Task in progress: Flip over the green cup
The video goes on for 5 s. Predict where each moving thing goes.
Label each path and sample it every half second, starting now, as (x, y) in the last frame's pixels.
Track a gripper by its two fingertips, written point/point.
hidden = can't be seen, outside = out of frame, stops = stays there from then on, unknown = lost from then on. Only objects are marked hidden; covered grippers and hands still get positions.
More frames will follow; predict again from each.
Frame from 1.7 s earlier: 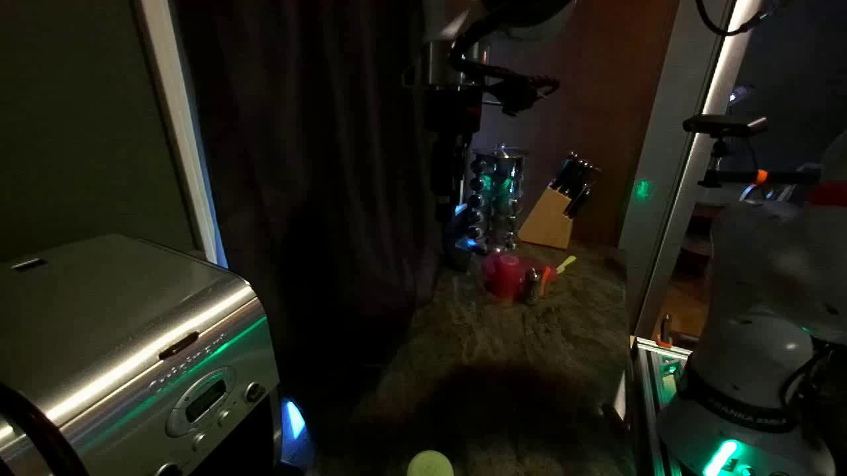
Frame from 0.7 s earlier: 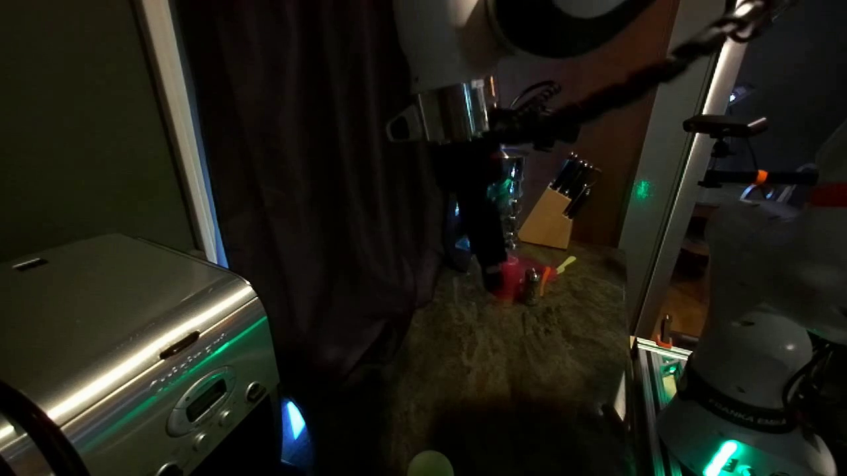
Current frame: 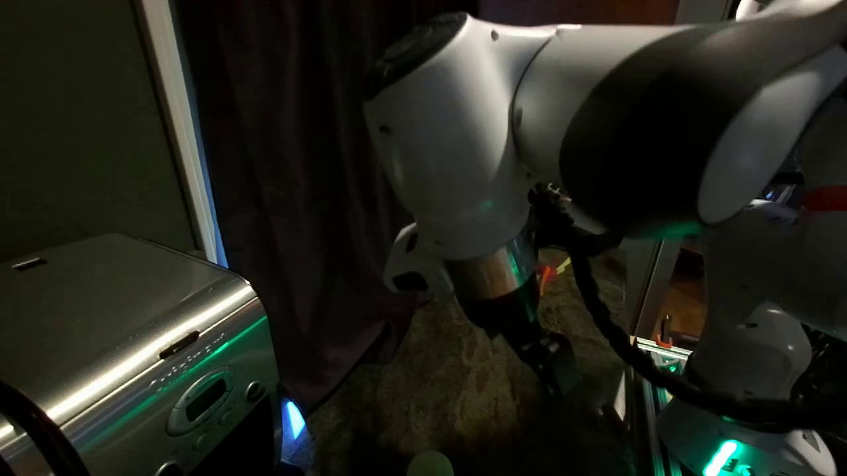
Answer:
gripper: (495, 332)/(547, 380) (459, 354)/(515, 399) (451, 366)/(508, 410) (415, 404)/(477, 443) (407, 441)/outside (399, 466)/outside (388, 463)/outside (388, 455)/(456, 463) (395, 452)/(463, 460) (388, 455)/(456, 461) (392, 443)/(460, 448)

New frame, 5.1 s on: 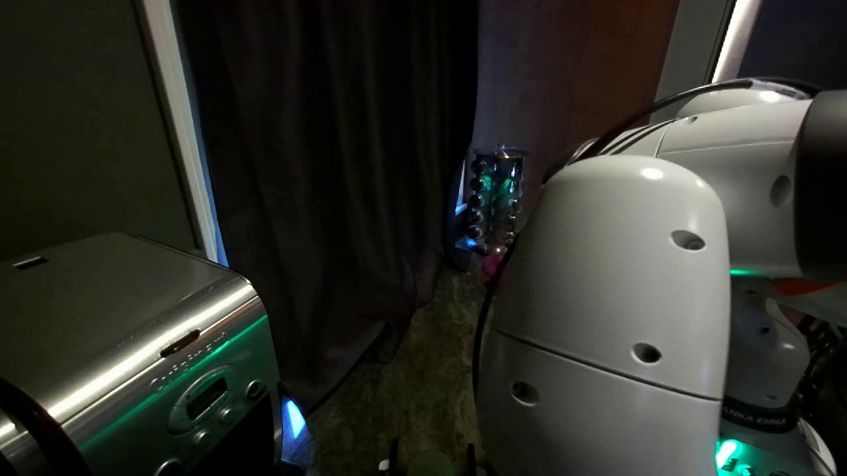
gripper: (395, 440)/(462, 446) (405, 442)/(474, 445) (400, 446)/(468, 449) (393, 442)/(460, 446) (386, 440)/(449, 448) (397, 437)/(439, 442) (398, 436)/(439, 442) (391, 442)/(450, 450) (395, 443)/(451, 452) (402, 443)/(445, 451) (424, 408)/(464, 423)

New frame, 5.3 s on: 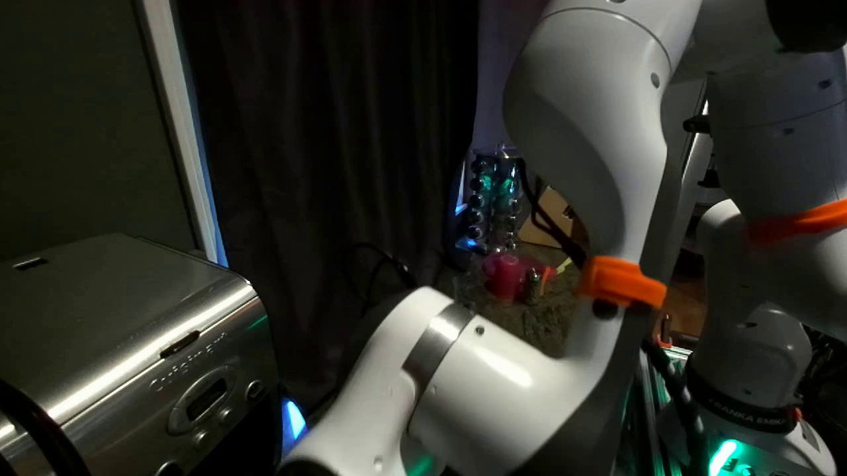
green plastic cup: hidden (457, 372) (450, 369) (446, 410) (461, 452) (458, 460) (447, 458) (453, 457) (461, 457) (464, 465) hidden
gripper: (442, 365)/(476, 384) (460, 346)/(489, 365) (455, 346)/(482, 365) (439, 390)/(472, 410) (458, 450)/(497, 469) (441, 456)/(478, 475) (434, 441)/(475, 464) (436, 429)/(491, 457) (434, 373)/(485, 416) (465, 362)/(509, 415) (474, 362)/(516, 415)

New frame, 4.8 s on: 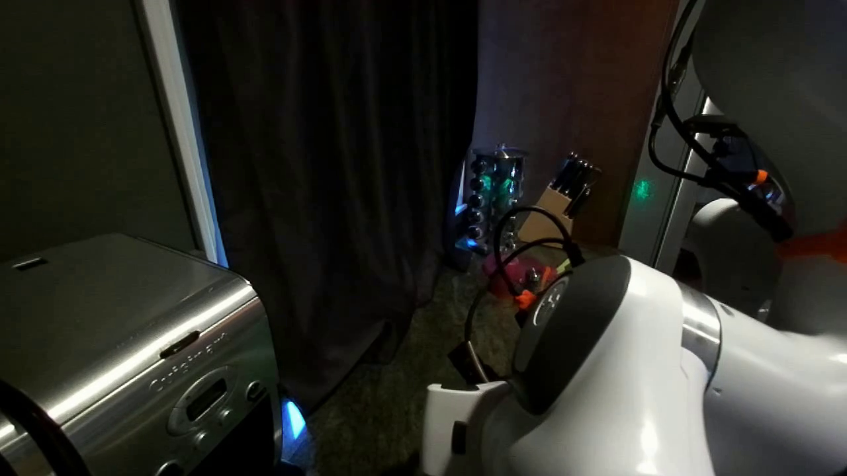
gripper: (465, 363)/(508, 417) (499, 373)/(541, 428) (513, 400)/(556, 462) (523, 415)/outside (517, 420)/outside (517, 419)/outside (519, 419)/outside (520, 429)/outside (512, 426)/outside (496, 417)/outside (484, 415)/(485, 455)

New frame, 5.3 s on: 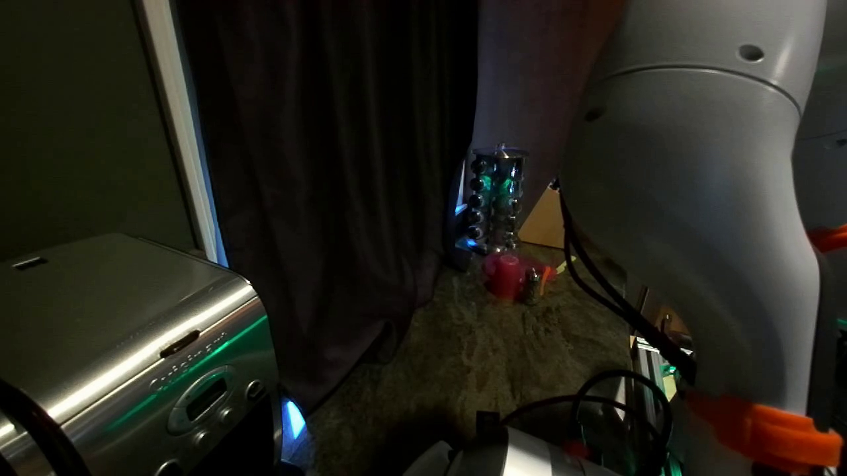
green plastic cup: hidden (521, 439) hidden hidden (427, 416) (421, 416) (411, 423) (397, 436) (393, 441) (398, 440) (403, 439)
gripper: (486, 420)/(486, 440) (489, 427)/(489, 430) (482, 404)/(482, 408) (456, 368)/(455, 371) (427, 379)/(426, 382) (423, 377)/(421, 380) (411, 414)/(410, 417) (394, 419)/(393, 422) (389, 391)/(389, 393) (401, 393)/(401, 396) (398, 403)/(397, 406)

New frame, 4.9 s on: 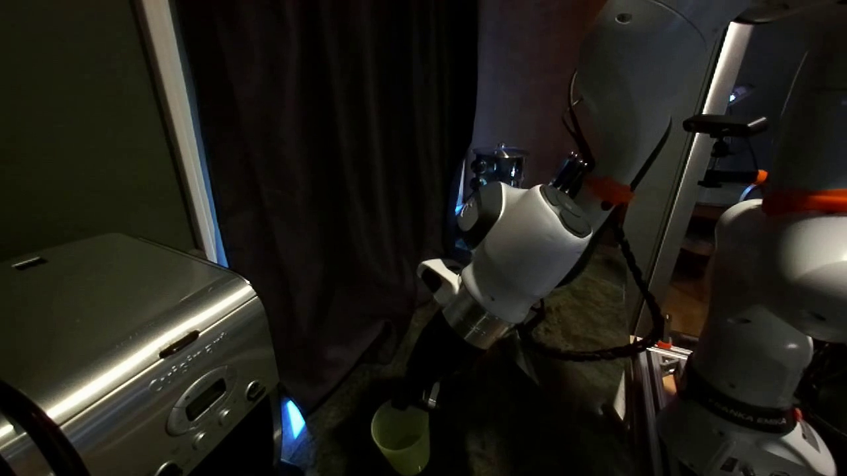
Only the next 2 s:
gripper: (398, 402)/(398, 404) (396, 415)/(395, 419) (399, 410)/(396, 445) (405, 384)/(397, 434) (403, 354)/(383, 398)

